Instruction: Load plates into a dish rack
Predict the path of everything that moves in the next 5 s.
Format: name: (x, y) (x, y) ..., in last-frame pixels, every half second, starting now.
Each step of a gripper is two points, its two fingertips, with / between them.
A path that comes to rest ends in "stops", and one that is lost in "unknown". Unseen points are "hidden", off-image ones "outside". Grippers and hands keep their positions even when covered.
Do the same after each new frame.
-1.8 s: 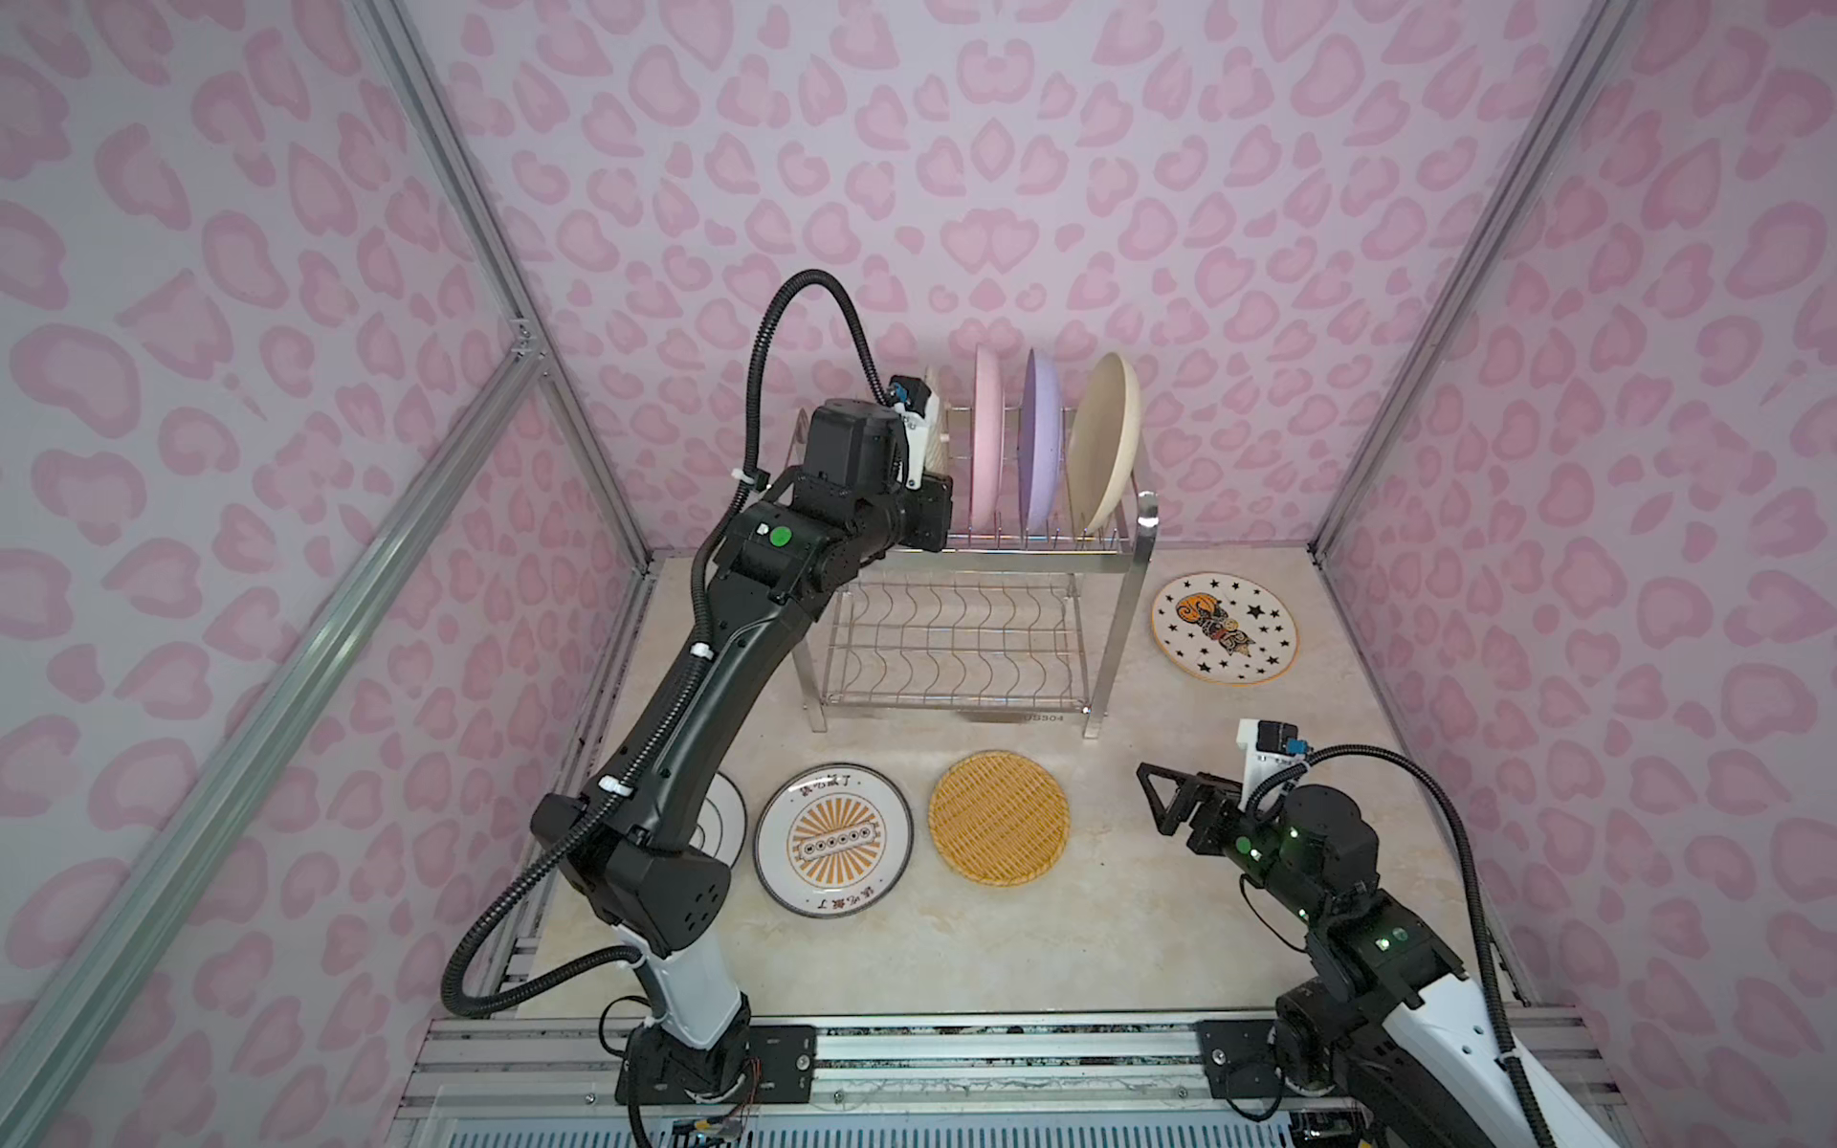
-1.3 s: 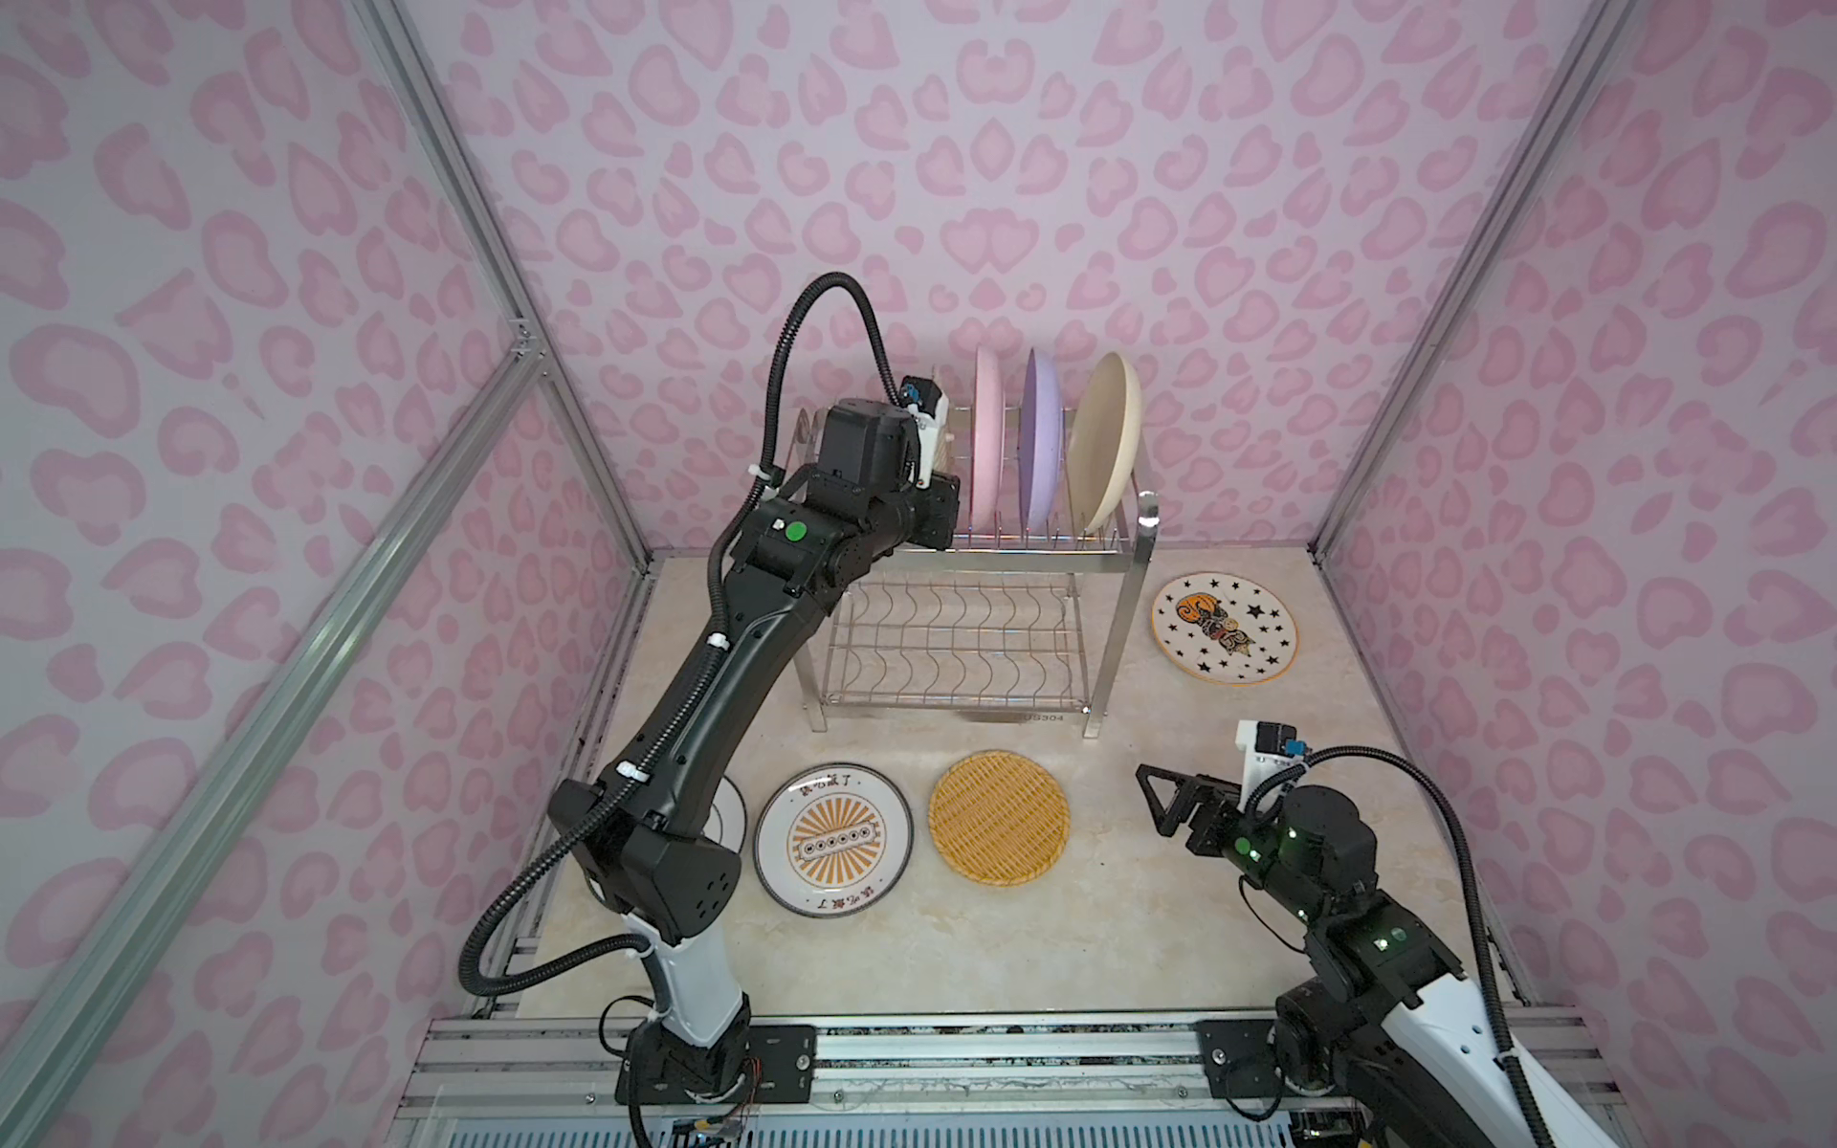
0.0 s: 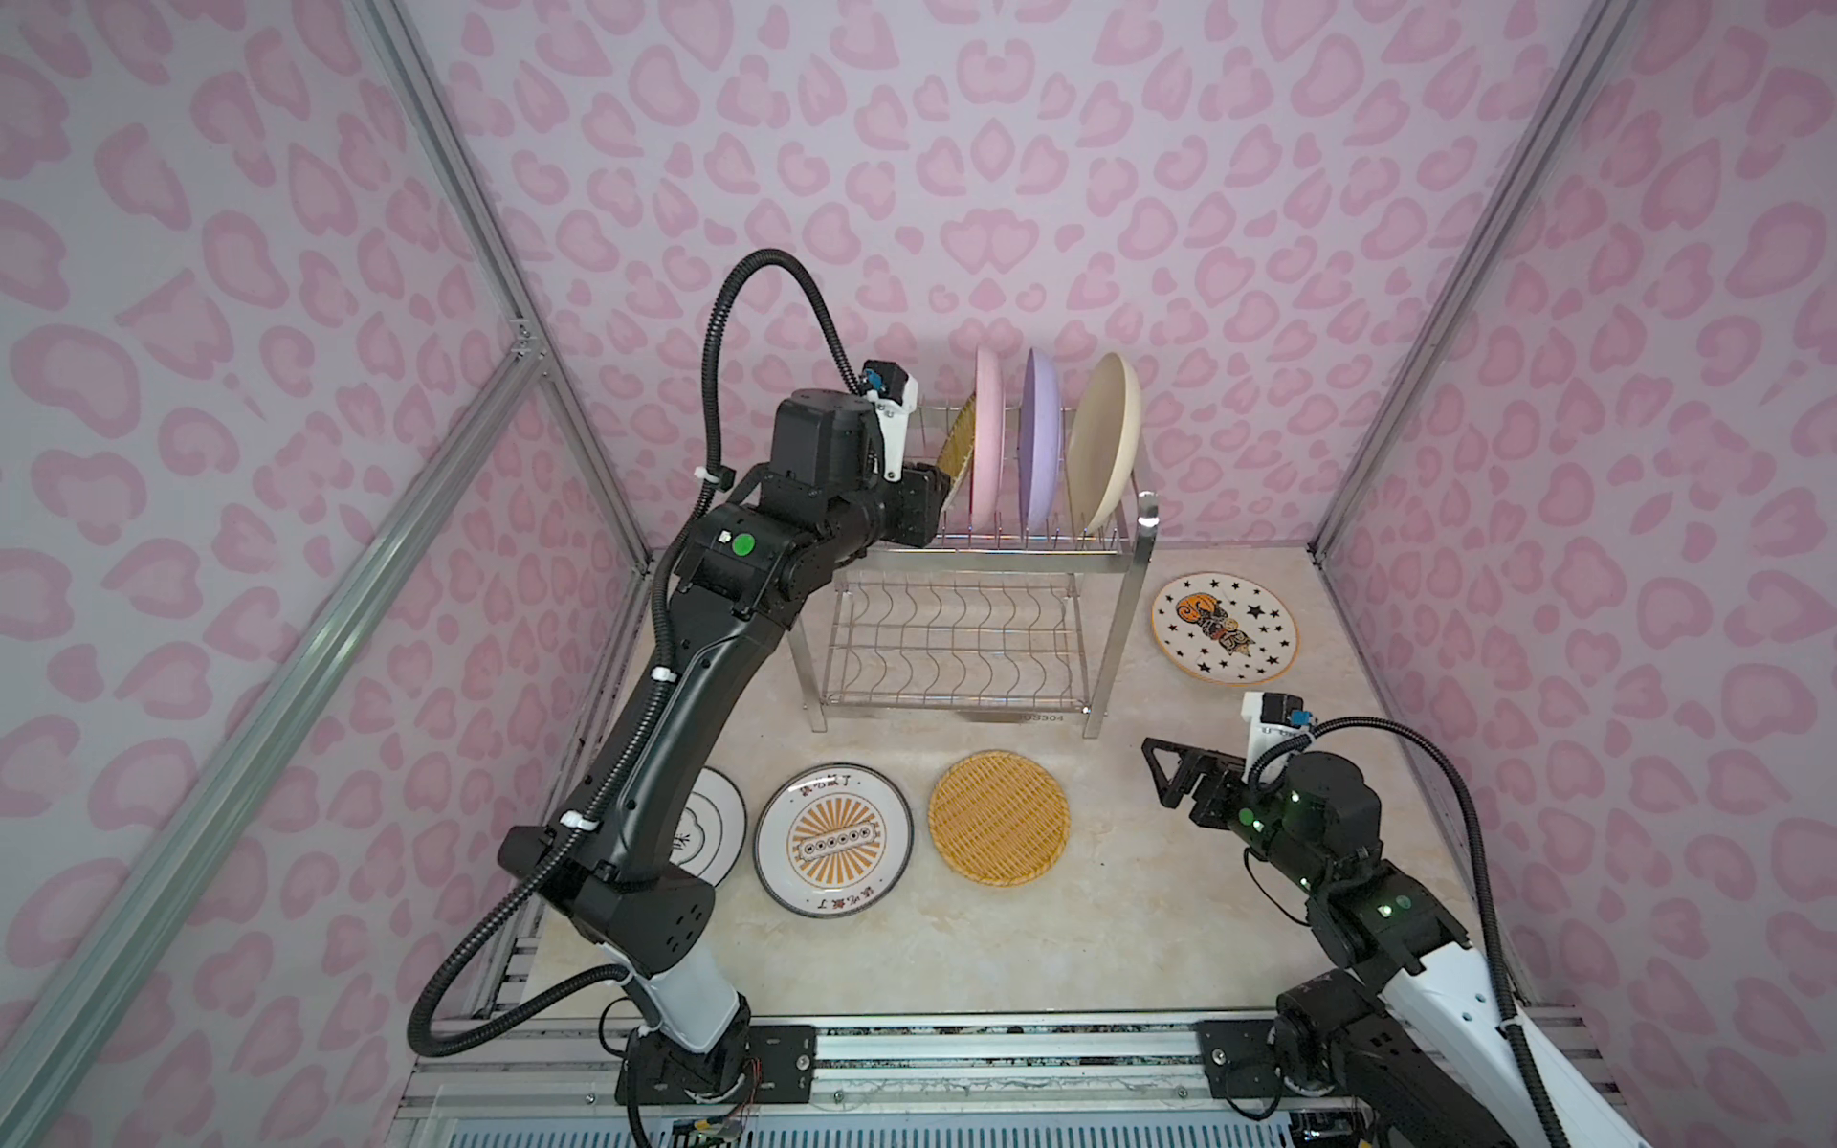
star-patterned cream plate: (1223, 626) (1223, 626) (1223, 626) (1223, 626) (1223, 626) (1220, 623) (1228, 635) (1235, 646) (1251, 682) (1269, 724) (1264, 736)
robot's left gripper: (907, 474)/(948, 481) (866, 503)/(924, 507) (831, 588)/(899, 590) (817, 621)/(889, 623) (834, 644)/(902, 652) (828, 649)/(896, 657) (825, 654)/(894, 660) (834, 656)/(901, 658) (872, 669)/(932, 672) (989, 720)/(1051, 736) (1108, 734)/(1174, 736)
robot's right gripper: (1147, 743)/(1203, 756) (1177, 705)/(1231, 733) (1199, 677)/(1238, 724) (1232, 675)/(1254, 726) (1252, 647)/(1256, 686) (1256, 640)/(1252, 666) (1249, 642)/(1248, 644) (1265, 679)/(1265, 682) (1315, 713)/(1316, 717) (1339, 743)/(1344, 746) (1315, 763)/(1320, 765)

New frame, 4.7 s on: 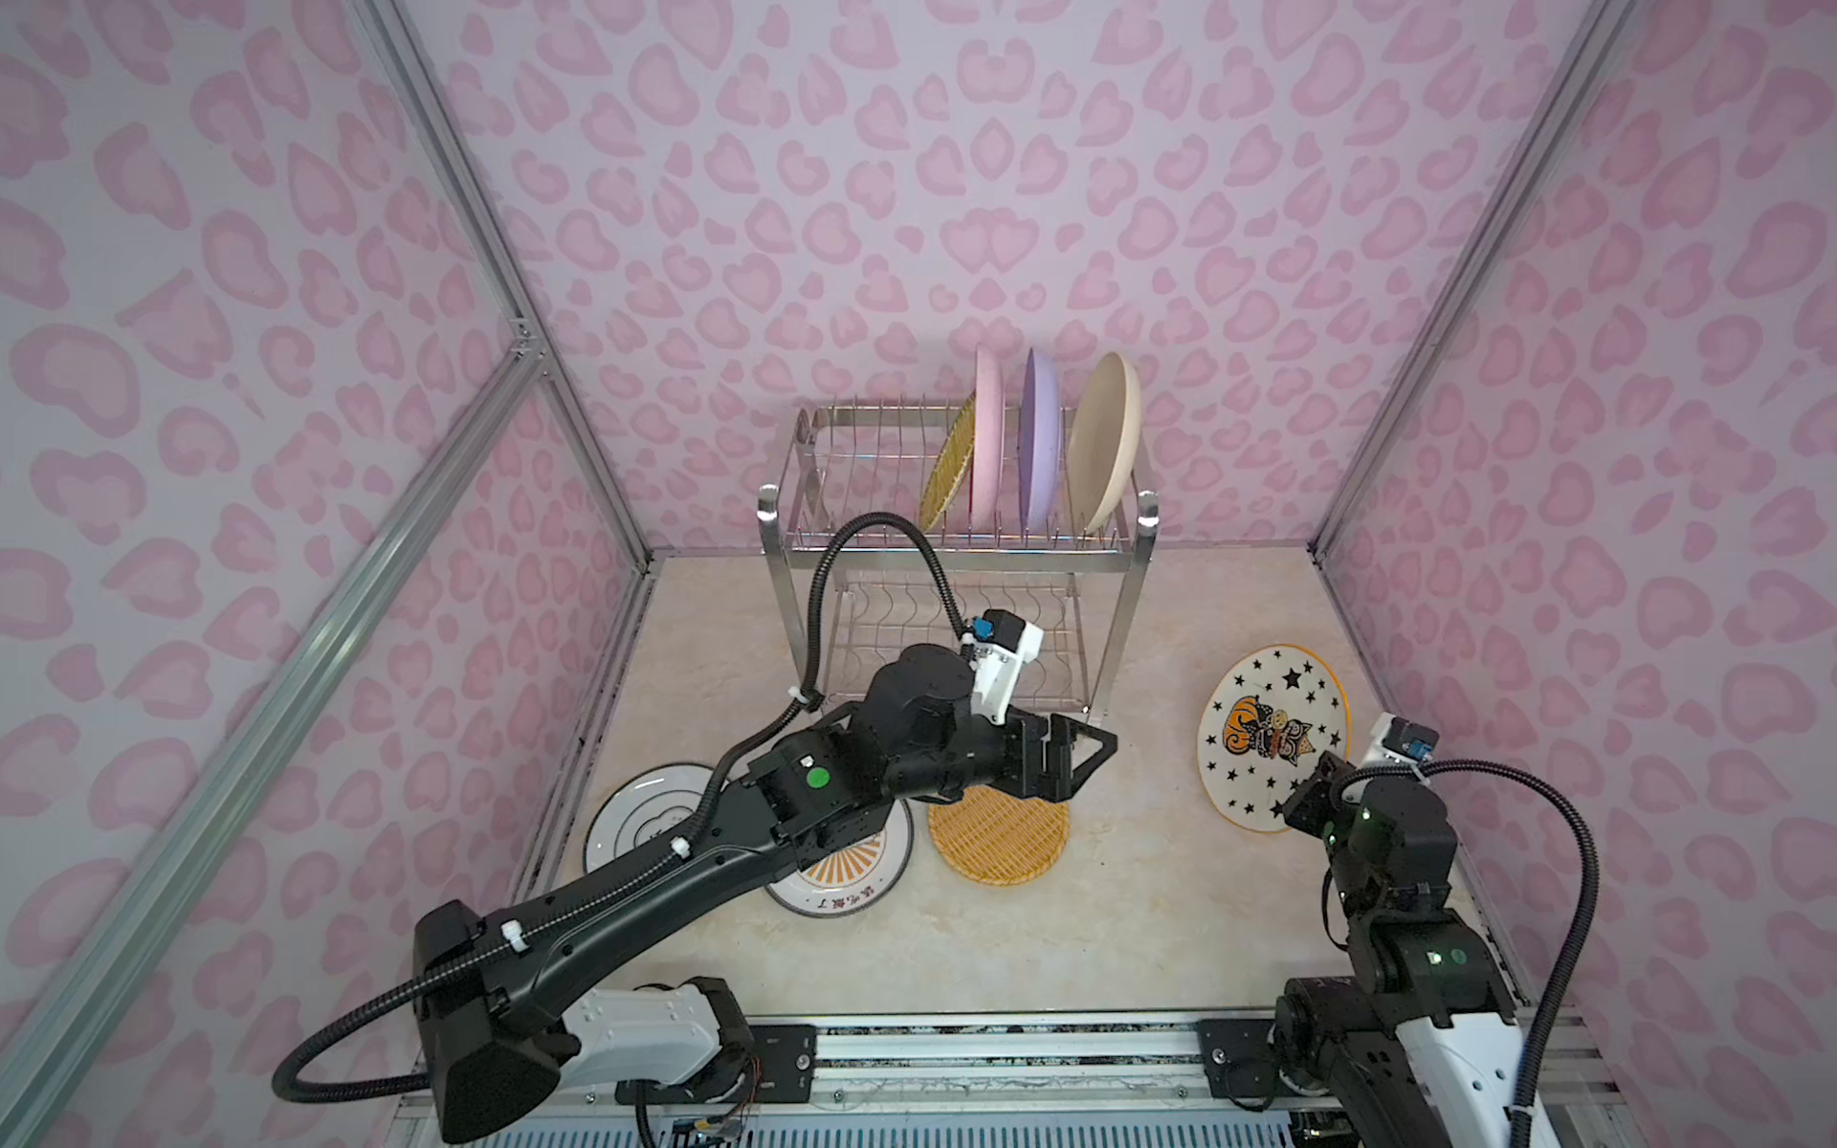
star-patterned cream plate: (1272, 738) (1259, 735) (1247, 733) (1243, 733) (1250, 736) (1257, 740) (1260, 747) (1253, 765) (1239, 762) (1194, 775) (1114, 763)
robot's left gripper: (1049, 726)/(1113, 743) (1145, 721)/(1210, 716) (1203, 706)/(1262, 691) (1240, 703)/(1286, 686) (1255, 710)/(1287, 698) (1267, 710)/(1272, 707) (1263, 712)/(1269, 709) (1252, 737)/(1258, 736) (1228, 756)/(1235, 756) (1191, 751)/(1199, 752) (1103, 749)/(1109, 754)
robot's right gripper: (1327, 756)/(1332, 758) (1304, 755)/(1310, 756) (1278, 747)/(1283, 747) (1281, 743)/(1287, 742) (1274, 745)/(1280, 744) (1271, 753)/(1279, 751) (1249, 740)/(1313, 735) (1267, 722)/(1372, 732) (1301, 690)/(1393, 724) (1277, 686)/(1344, 726) (1237, 694)/(1294, 726)

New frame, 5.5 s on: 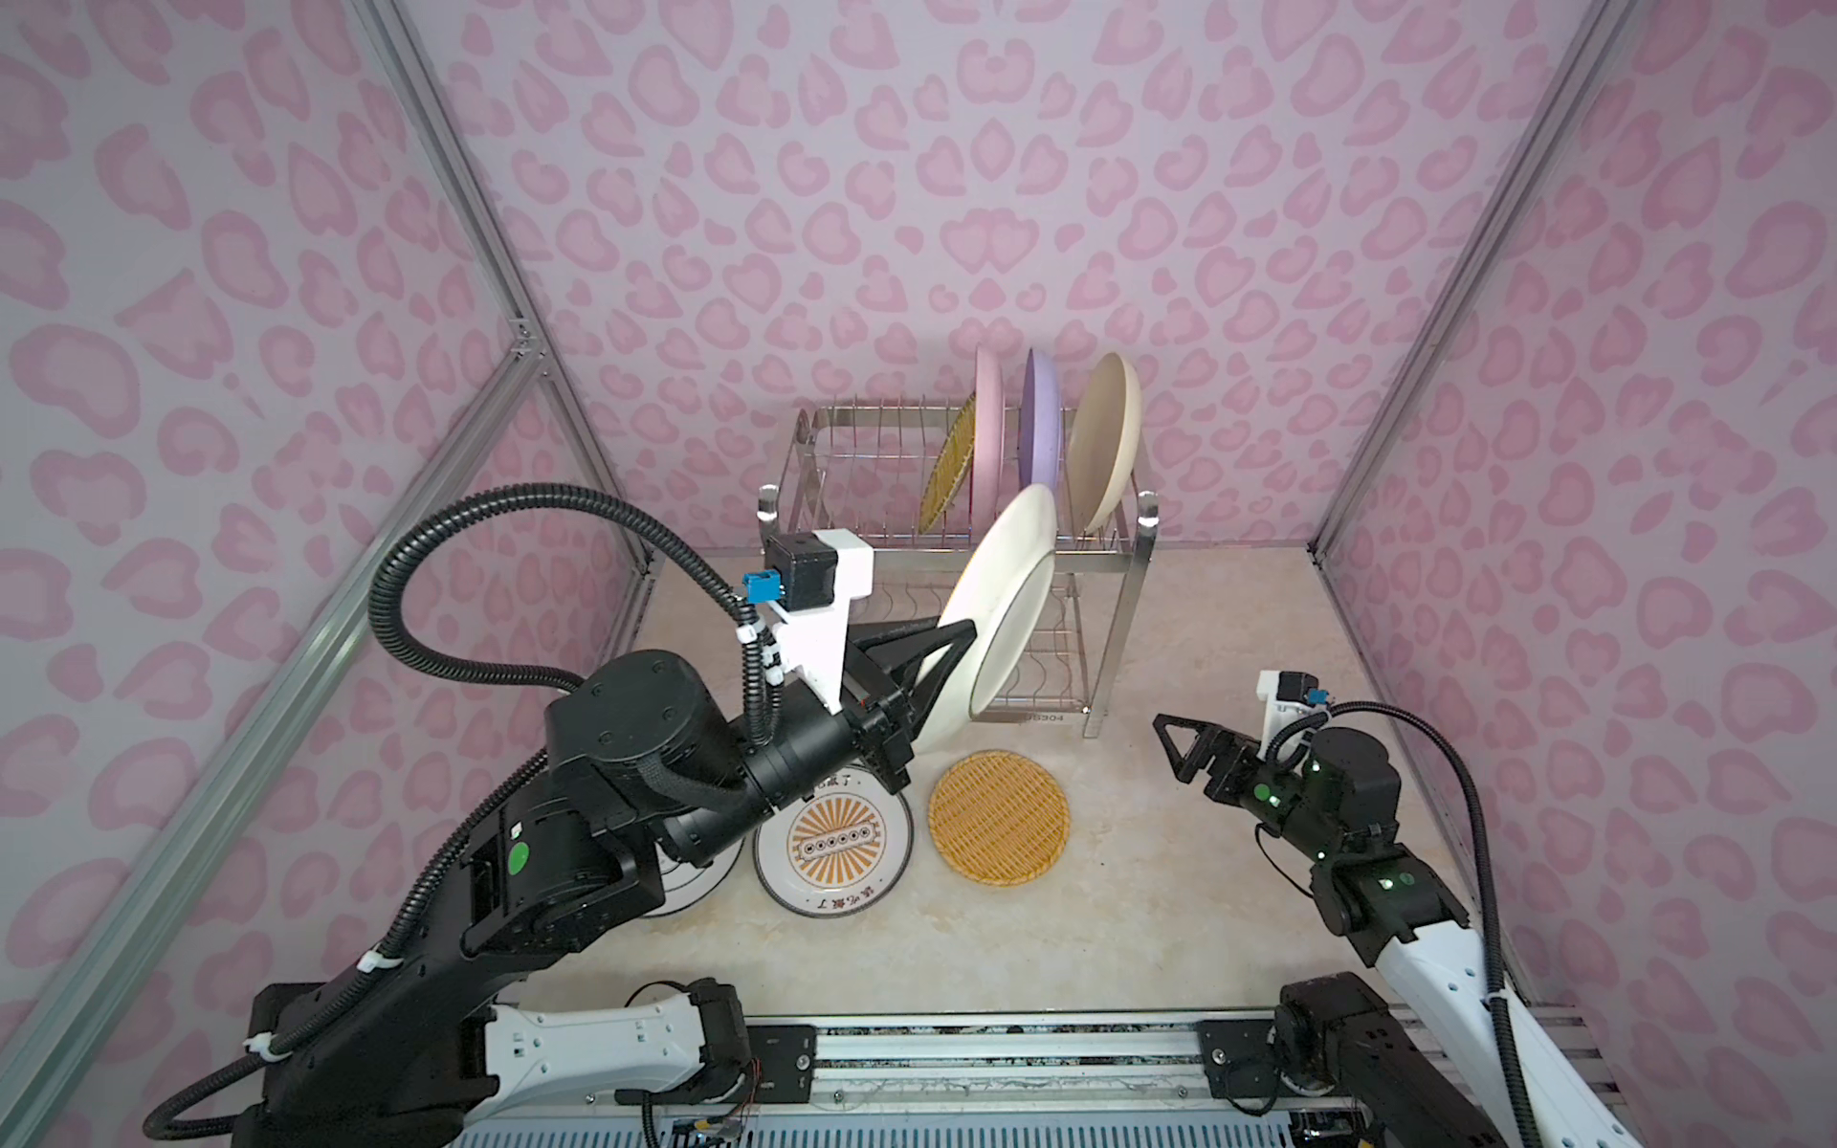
star-patterned cream plate: (987, 617) (881, 428) (884, 401) (889, 383) (902, 408) (900, 407) (896, 405) (896, 411) stops
robot's left gripper: (966, 621)/(973, 626) (867, 429)/(877, 431) (837, 334)/(844, 333) (861, 332)/(866, 330) (880, 354)/(886, 352) (877, 362)/(883, 361) (873, 352)/(879, 350) (873, 360)/(879, 358) (875, 368)/(881, 366) stops
robot's right gripper: (1158, 719)/(1207, 735) (1107, 749)/(1157, 756) (1083, 766)/(1132, 770) (1068, 775)/(1117, 778) stops

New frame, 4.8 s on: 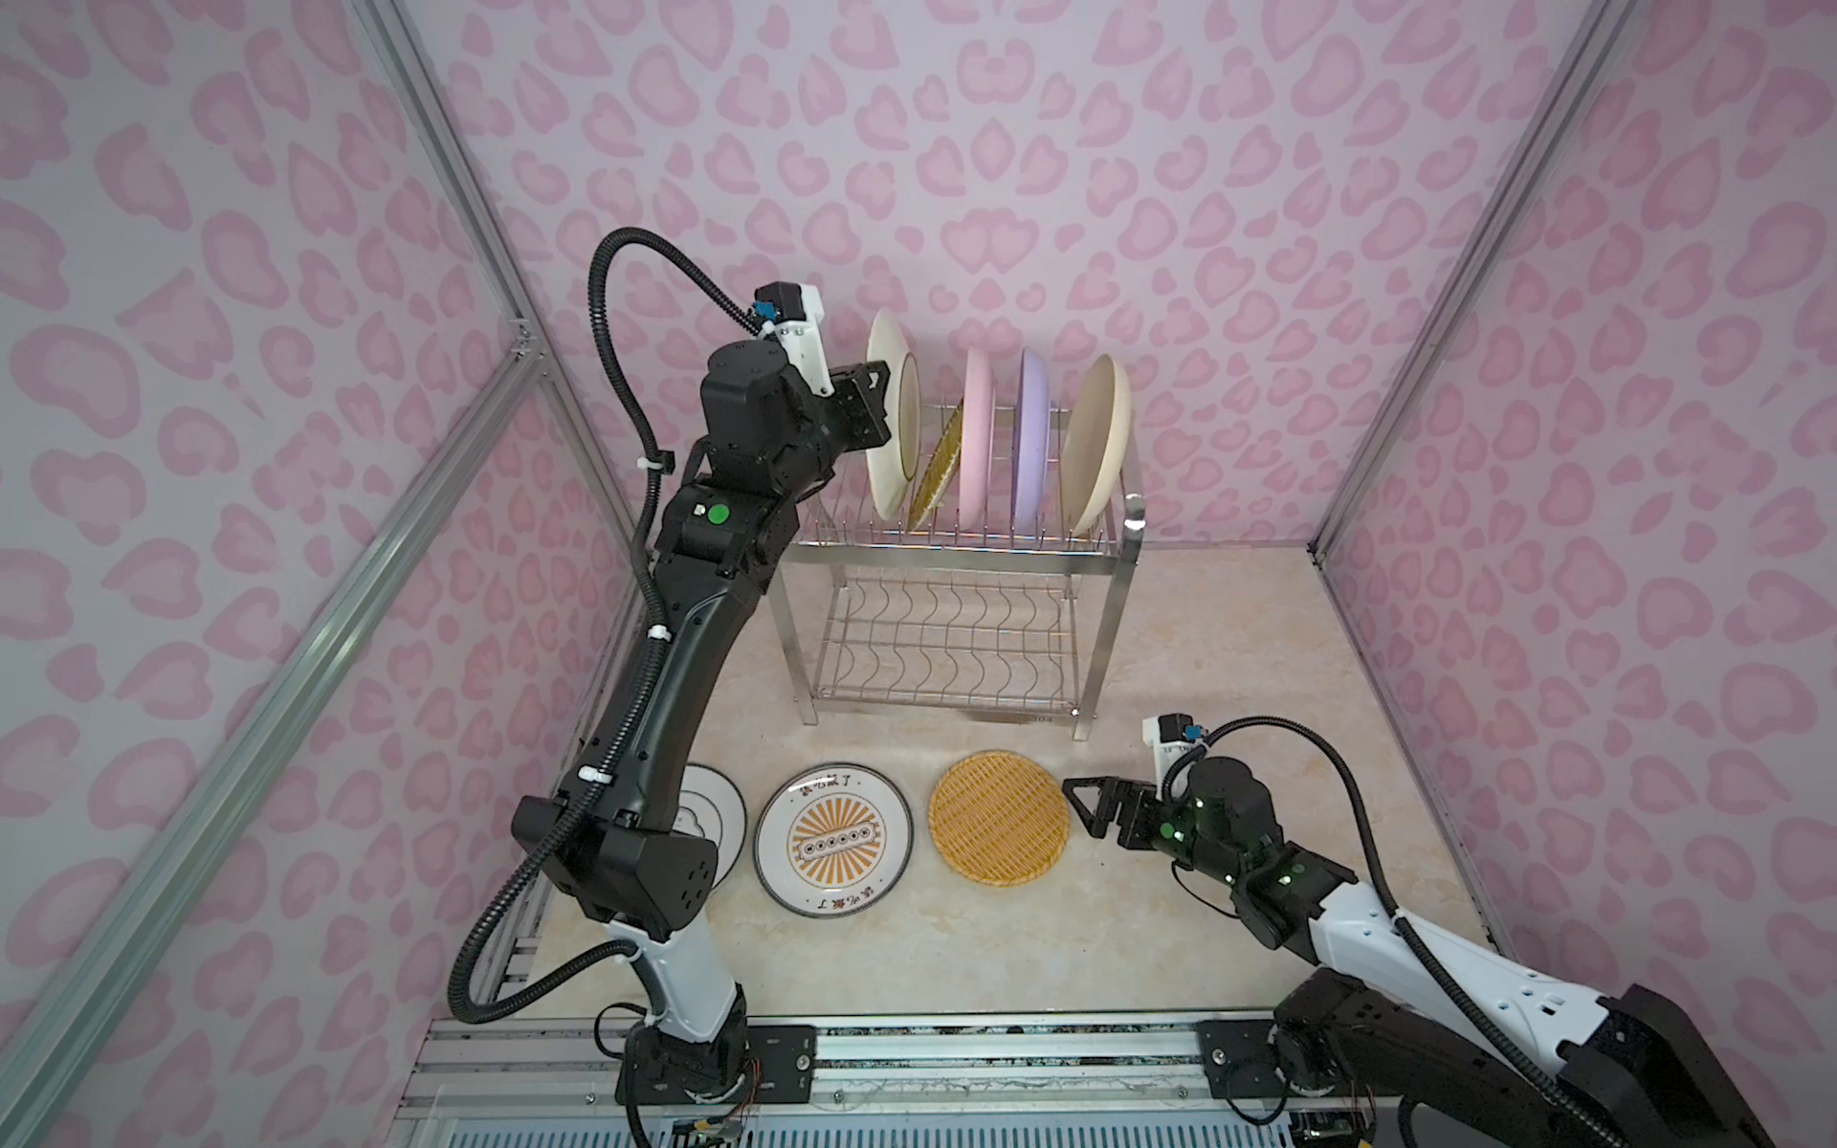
yellow woven plate: (936, 465) (936, 465) (936, 465) (936, 465) (936, 465) (940, 465) (956, 465) (983, 467) (1047, 478) (1099, 484) (1133, 482)
star-patterned cream plate: (893, 419) (909, 427) (912, 428) (913, 428) (913, 428) (915, 428) (929, 430) (953, 436) (1010, 451) (1059, 458) (1094, 455)
metal dish rack: (947, 565) (947, 565) (947, 565) (947, 565) (947, 565) (952, 565) (966, 570) (991, 576) (1051, 587) (1100, 593) (1131, 591)
pink plate: (976, 442) (976, 442) (976, 442) (976, 442) (976, 442) (981, 442) (995, 443) (1019, 447) (1078, 458) (1128, 465) (1163, 463)
purple plate: (1030, 442) (1030, 442) (1030, 442) (1030, 442) (1030, 442) (1035, 442) (1048, 442) (1072, 445) (1134, 457) (1185, 465) (1221, 465)
beige plate: (1094, 445) (1094, 445) (1094, 445) (1094, 445) (1094, 445) (1098, 445) (1111, 445) (1135, 447) (1201, 458) (1255, 466) (1292, 470)
robot's left gripper: (878, 369)/(885, 367) (875, 367)/(894, 363) (827, 373)/(885, 361) (672, 584)/(726, 536) (705, 622)/(724, 563) (756, 620)/(771, 563) (788, 627)/(804, 571) (848, 620)/(870, 568) (886, 605)/(909, 555) (931, 590)/(956, 544) (954, 574)/(980, 529)
robot's right gripper: (1065, 785)/(1115, 791) (1065, 784)/(1115, 790) (1069, 773)/(1120, 779) (1082, 735)/(1153, 724) (1075, 674)/(1147, 665) (1078, 649)/(1139, 642) (1097, 641)/(1125, 637) (1143, 642)/(1155, 641) (1189, 655)/(1202, 655) (1262, 674)/(1276, 678) (1303, 683)/(1317, 688)

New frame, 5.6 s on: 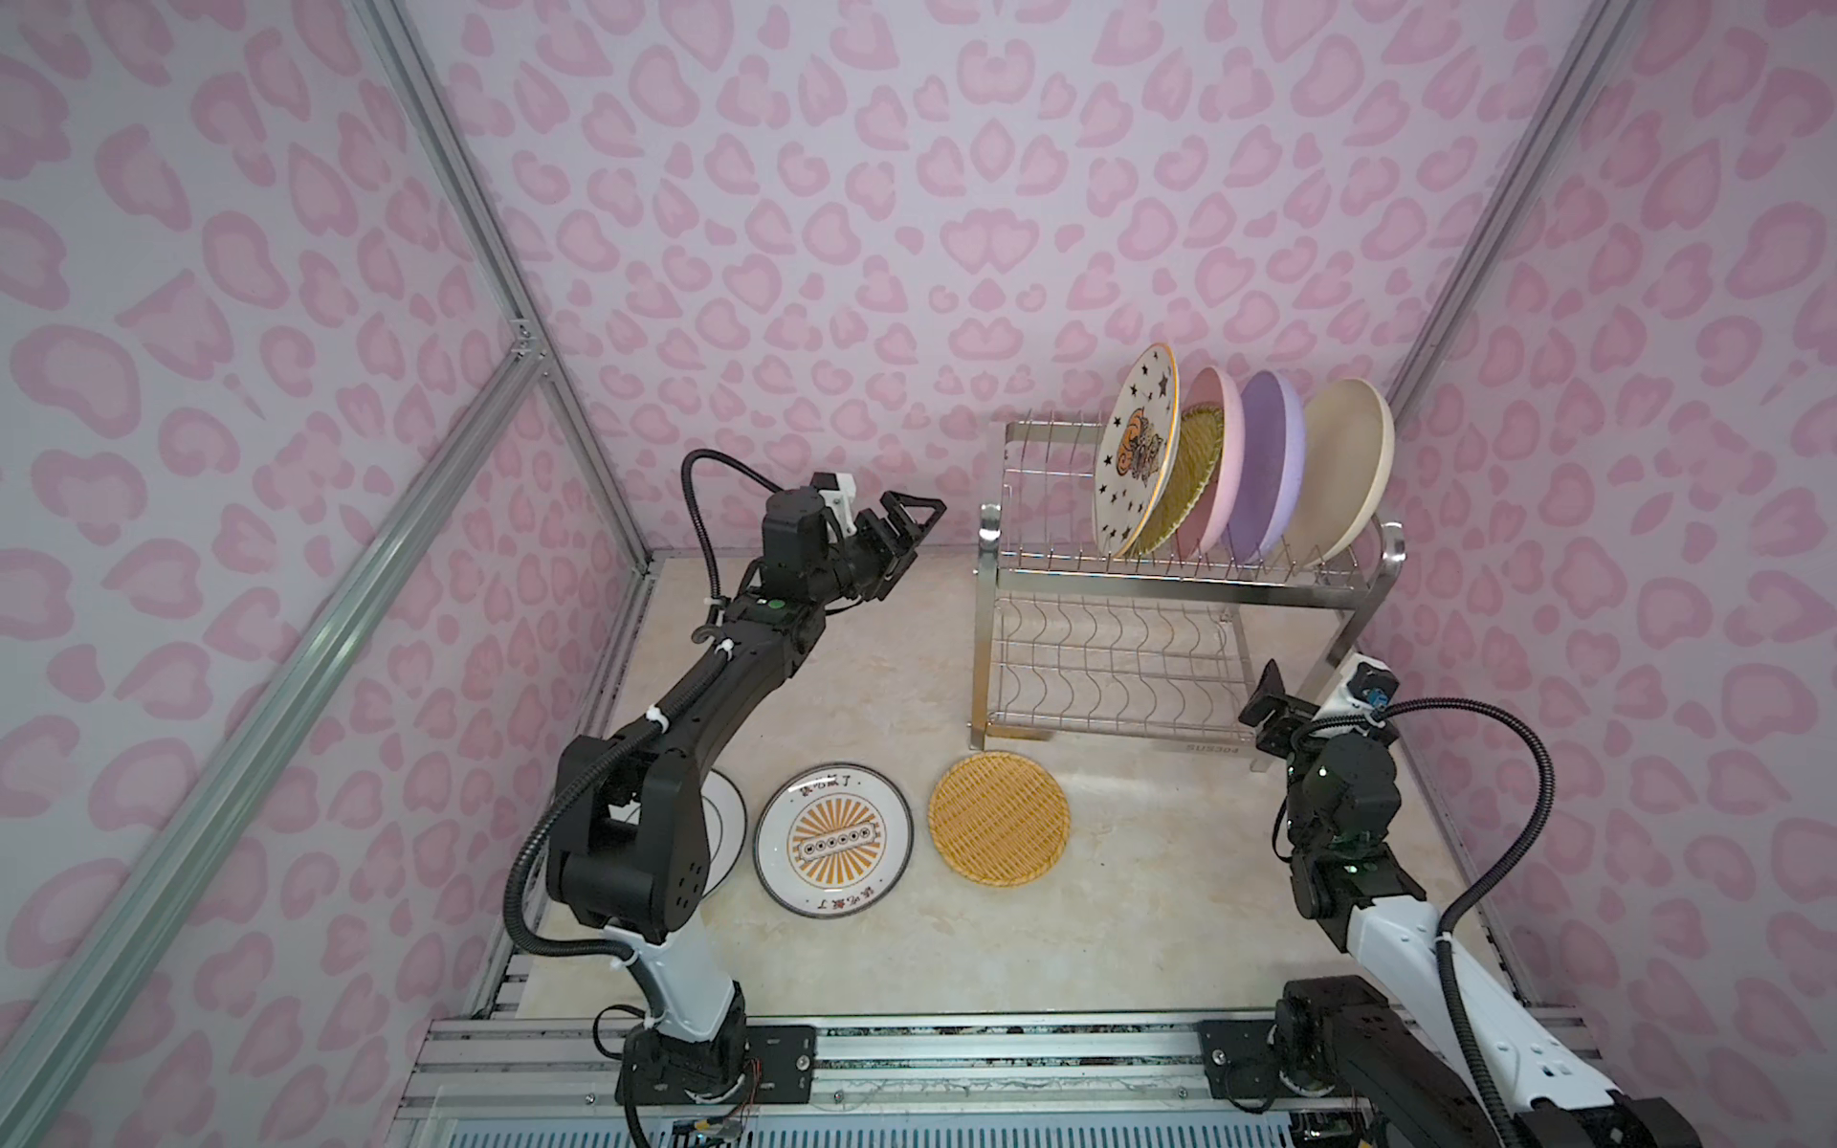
white plate with orange sunburst: (832, 838) (832, 838) (832, 838) (832, 838) (835, 834) (851, 815) (868, 798) (869, 773) (892, 767) (905, 769) (912, 766)
robot's left gripper: (917, 549)/(944, 505) (838, 665)/(879, 625) (762, 856)/(815, 800) (777, 939)/(817, 882) (803, 914)/(828, 872) (814, 885)/(822, 872) (825, 855)/(828, 851) (818, 824)/(821, 820) (838, 816)/(841, 813) stops
robot's right gripper: (1273, 664)/(1355, 694) (1242, 678)/(1313, 703) (1147, 717)/(1212, 719) (1140, 727)/(1202, 728) (1115, 741)/(1166, 741) (1121, 738)/(1168, 739) (1128, 740)/(1176, 742) (1120, 747)/(1169, 750) (1010, 797)/(1054, 792) (965, 777)/(997, 772) (971, 770)/(989, 768)

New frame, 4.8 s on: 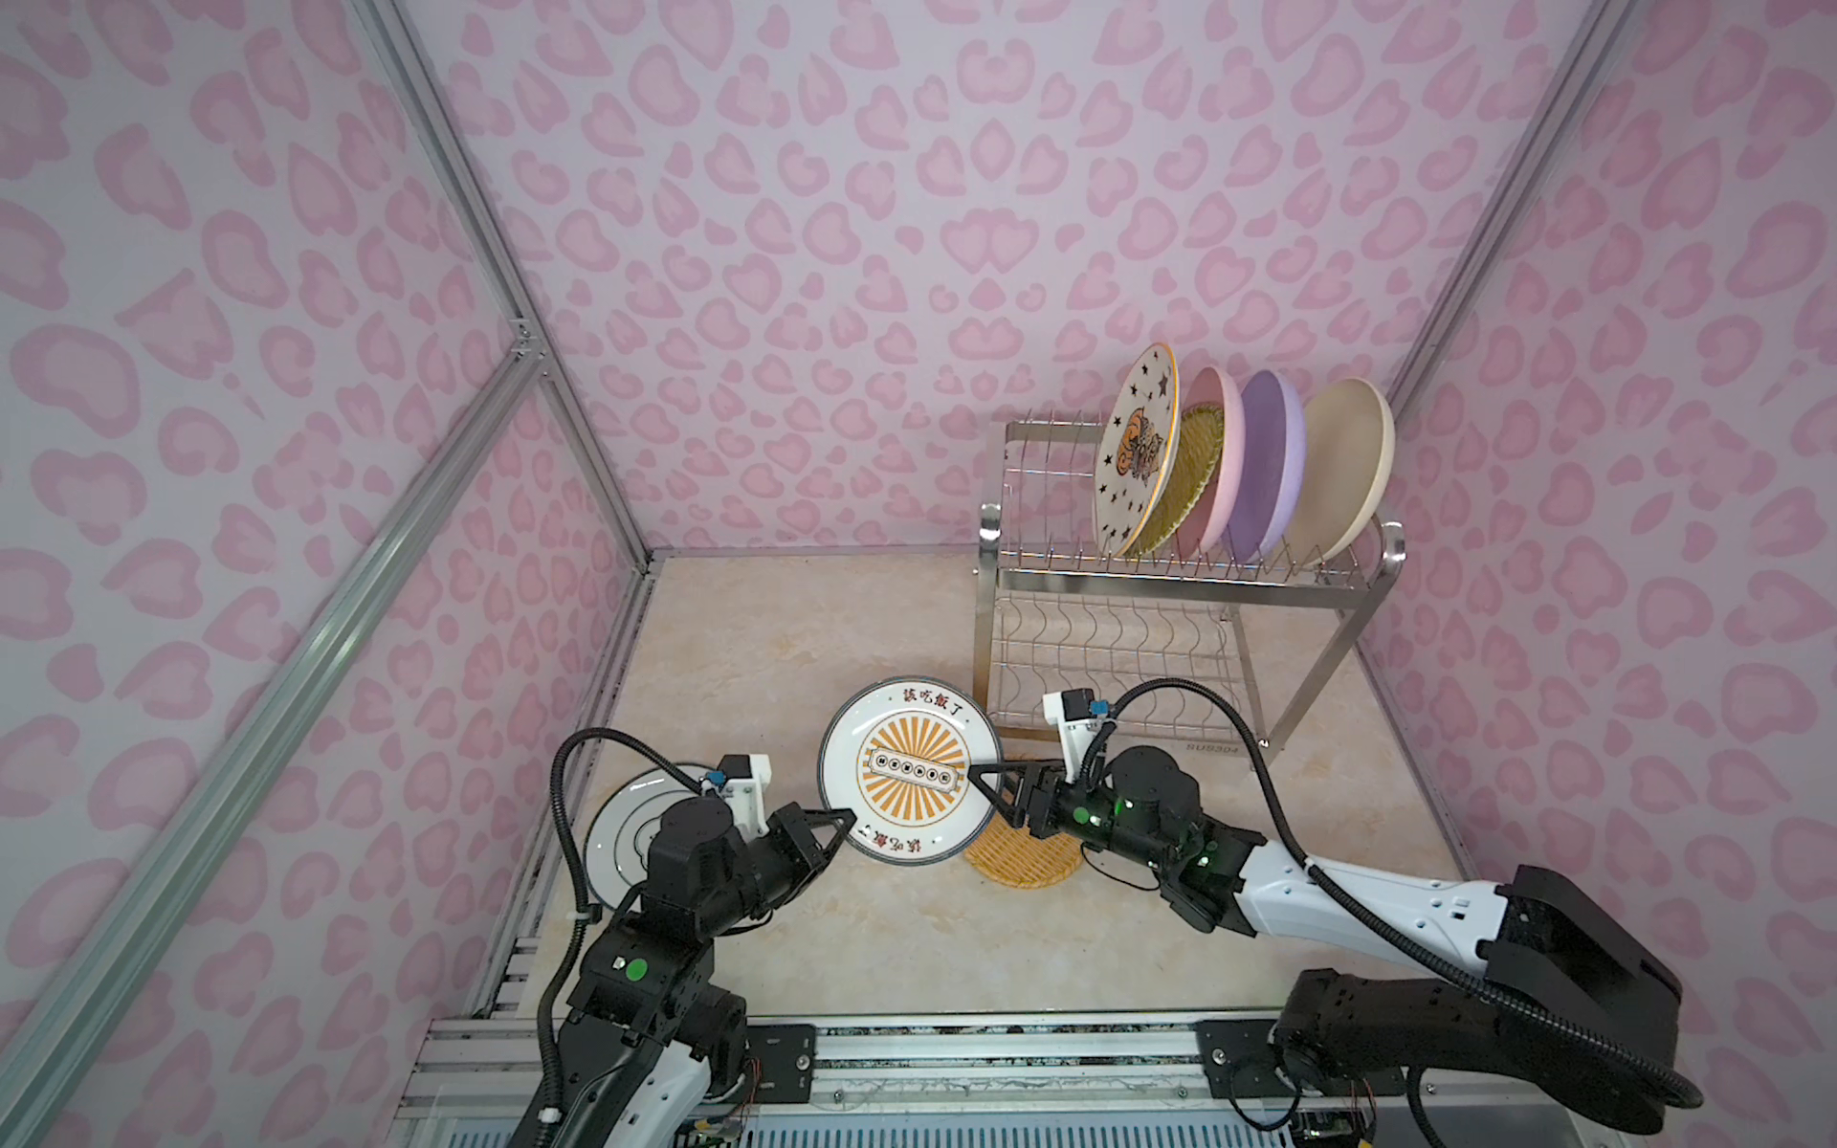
white plate with orange sunburst: (910, 769) (916, 761) (921, 755) (941, 714) (953, 632) (976, 485) (1087, 410) (1123, 402) (1132, 408) (1112, 434) (1108, 436)
robot's left gripper: (850, 818)/(852, 815) (854, 811)/(857, 808) (861, 806)/(863, 804) (844, 776)/(852, 771) (807, 770)/(847, 751) (786, 726)/(838, 749) (805, 712)/(859, 751) (812, 716)/(864, 760) stops
robot's right gripper: (970, 771)/(991, 768) (976, 767)/(985, 767) (988, 758)/(990, 759) (1027, 717)/(1030, 717) (1026, 644)/(1029, 643) (1066, 505)/(1071, 505) (1178, 431)/(1184, 432) (1154, 404)/(1159, 405) (1166, 393)/(1171, 394) (1149, 421)/(1154, 422) (1147, 421)/(1152, 422)

